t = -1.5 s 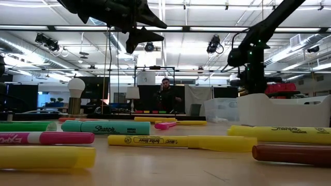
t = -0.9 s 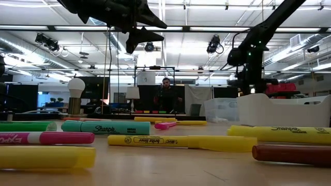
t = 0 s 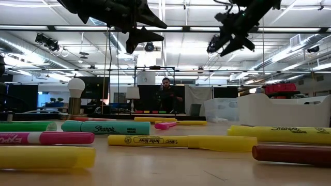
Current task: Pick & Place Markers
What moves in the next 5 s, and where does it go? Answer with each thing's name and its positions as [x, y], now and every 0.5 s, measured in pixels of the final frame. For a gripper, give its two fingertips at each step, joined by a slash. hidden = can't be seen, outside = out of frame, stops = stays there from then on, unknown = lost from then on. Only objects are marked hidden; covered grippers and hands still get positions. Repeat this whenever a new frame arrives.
orange highlighter: [156, 119] [156, 119] [156, 119] [156, 119] [156, 119] [156, 119] [156, 119] [156, 119] [155, 119] [157, 98] [165, 70]
white marker with orange-red cap: [95, 119] [101, 119] [108, 119] [114, 119] [122, 119] [128, 118] stops
robot's left gripper: [164, 39]/[166, 28] [164, 39]/[166, 28] [164, 38]/[167, 25] [165, 36]/[169, 23] [159, 24]/[162, 13] [142, 60]/[146, 51] [151, 99]/[153, 95] [148, 112]/[148, 113] [144, 123]/[144, 124] [142, 109]/[142, 108] [162, 61]/[162, 58]
robot's right gripper: [214, 51]/[220, 55] [199, 26]/[203, 34] [199, 24]/[202, 31] [198, 23]/[202, 31] [198, 23]/[202, 31] [198, 25]/[202, 33] [198, 23]/[202, 31] [199, 22]/[202, 31] [200, 24]/[204, 33] [209, 37]/[214, 45] [197, 36]/[200, 55]

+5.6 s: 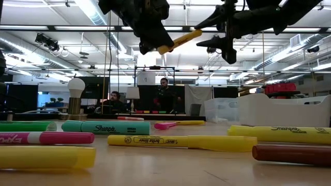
orange highlighter: [179, 41] [179, 42] [179, 43] [175, 48] [171, 54] [169, 62] [170, 61] [177, 63] [215, 68] [253, 73] [273, 84]
robot's left gripper: [172, 49]/[172, 46] [172, 50]/[172, 46] [171, 50]/[172, 47] [166, 56]/[166, 53] [160, 62]/[160, 60] [159, 69]/[159, 66] [160, 68]/[160, 66] [159, 69]/[160, 66] [162, 68]/[165, 57] [167, 60]/[170, 48] [167, 60]/[171, 48]
robot's right gripper: [195, 29]/[197, 44] [195, 30]/[196, 41] [195, 32]/[198, 49] [195, 33]/[199, 51] [191, 40]/[196, 61] [184, 49]/[188, 67] [183, 50]/[185, 61] [184, 57]/[185, 60] [197, 59]/[198, 62] [261, 46]/[263, 48] [266, 77]/[268, 78]

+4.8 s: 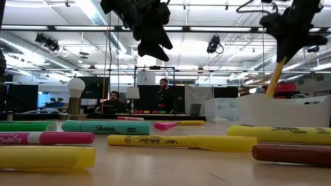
orange highlighter: [276, 76] [269, 94] [264, 105] hidden hidden hidden hidden hidden hidden hidden hidden
slim yellow highlighter: [180, 122] [180, 122] [180, 122] [180, 122] [180, 122] [180, 122] [180, 122] [182, 122] [184, 90] [188, 41] [193, 5]
robot's left gripper: [167, 60]/[171, 48] [167, 60]/[171, 49] [167, 60]/[171, 49] [165, 62]/[171, 50] [162, 91]/[171, 85] [181, 113]/[186, 112] [178, 125]/[182, 125] [180, 125]/[181, 125] [185, 91]/[186, 91] [186, 43]/[187, 42] [196, 1]/outside
robot's right gripper: [279, 62]/[282, 63] [260, 92]/[263, 93] [262, 94]/[272, 99] [228, 40]/[232, 48] outside/[217, 6] outside/[217, 4] outside/[217, 4] outside/[217, 4] [217, 3]/[217, 7] [216, 5]/[217, 10] outside

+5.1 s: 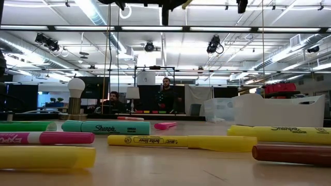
slim yellow highlighter: [194, 0] hidden hidden hidden hidden [246, 42] hidden hidden hidden hidden hidden
robot's left gripper: outside outside outside outside outside [194, 5]/outside [195, 3]/outside [195, 3]/outside [191, 10]/outside [132, 61]/[137, 55] [97, 96]/[103, 92]
robot's right gripper: outside outside outside outside outside [230, 19]/[232, 21] [244, 84]/[247, 85] [245, 104]/[248, 105] [237, 84]/[244, 85] [215, 41]/[217, 45] [200, 36]/[202, 44]

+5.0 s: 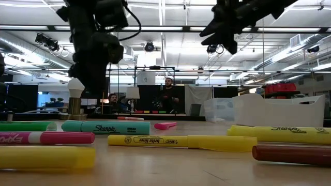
pink highlighter: [165, 126] [165, 126] [165, 126] [165, 126] [170, 124] [192, 84] hidden hidden hidden hidden hidden
robot's left gripper: [97, 96]/[103, 92] [87, 77]/[91, 71] [93, 51]/[99, 42] [100, 46]/[107, 36] [102, 46]/[109, 36] [110, 40]/[116, 32] [123, 34]/[127, 26] [126, 33]/[131, 25] [126, 33]/[131, 26] [126, 33]/[131, 26] [124, 32]/[127, 23]
robot's right gripper: [200, 36]/[202, 44] [174, 34]/[177, 50] [179, 76]/[173, 81] [175, 120]/[164, 118] [173, 131]/[171, 131] [179, 79]/[179, 79] [252, 70]/[253, 70] [261, 96]/[262, 96] [258, 111]/[260, 111] [242, 90]/[251, 91] [220, 46]/[225, 51]

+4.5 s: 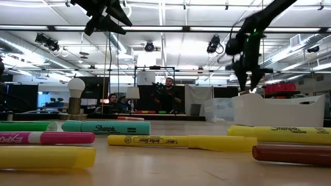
teal Sharpie highlighter: [106, 128] [106, 128] [106, 128] [106, 128] [107, 128] [118, 114] [134, 85] [153, 46] [172, 8] [197, 22] [225, 50]
robot's left gripper: [126, 33]/[131, 26] [124, 32]/[127, 23] [96, 39]/[97, 27] [105, 79]/[105, 69] [102, 131]/[96, 133] [104, 134]/[102, 135] [129, 89]/[130, 88] [174, 18]/[175, 13] outside outside [177, 5]/outside
robot's right gripper: [242, 90]/[251, 91] [220, 46]/[225, 51] [233, 58]/[236, 67] [256, 31]/[250, 52] [263, 21]/[258, 41] [234, 34]/[235, 48] [202, 22]/[205, 36] outside/[189, 18] outside outside outside

